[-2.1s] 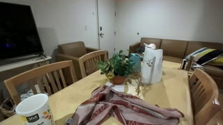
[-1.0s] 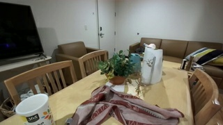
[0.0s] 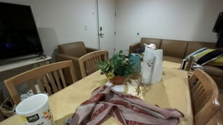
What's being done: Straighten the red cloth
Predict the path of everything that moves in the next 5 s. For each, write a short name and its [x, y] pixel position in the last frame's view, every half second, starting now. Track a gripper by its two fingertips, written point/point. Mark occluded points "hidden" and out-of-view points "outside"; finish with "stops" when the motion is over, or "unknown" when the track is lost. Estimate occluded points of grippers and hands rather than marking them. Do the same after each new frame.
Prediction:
gripper: [220, 48]/outside [197, 46]/outside [194, 48]/[222, 59] [176, 69]/[198, 82] [182, 92]/[189, 97] [184, 97]/[185, 97] [185, 103]/[185, 103] [181, 116]/[181, 116] [175, 119]/[175, 119] [175, 120]/[175, 120] outside

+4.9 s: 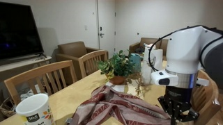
red patterned cloth: [122, 110] [122, 110] [122, 110] [122, 110] [122, 111] [121, 111] [120, 112] [118, 112] stops
gripper: [173, 124]/[173, 124] outside [162, 123]/[162, 123] [159, 124]/[160, 124] outside outside outside outside outside outside outside

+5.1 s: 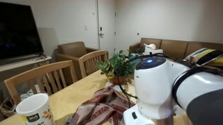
red patterned cloth: [118, 112] [116, 113] [115, 114] [113, 114] stops
gripper: outside outside outside outside outside outside [144, 121]/outside [141, 124]/outside outside outside outside

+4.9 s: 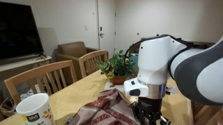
gripper: outside outside outside [127, 121]/outside [119, 118]/outside [113, 115]/outside [114, 118]/outside [118, 124]/outside outside outside outside

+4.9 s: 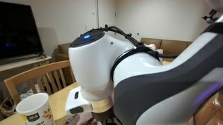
gripper: outside outside outside outside outside outside outside [137, 118]/outside [156, 124]/outside [168, 113]/outside [173, 114]/outside

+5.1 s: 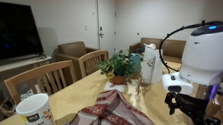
gripper: [172, 114]/outside [171, 117]/outside [168, 114]/outside [162, 120]/outside [159, 124]/outside outside outside outside [172, 124]/outside [171, 119]/outside [176, 122]/outside

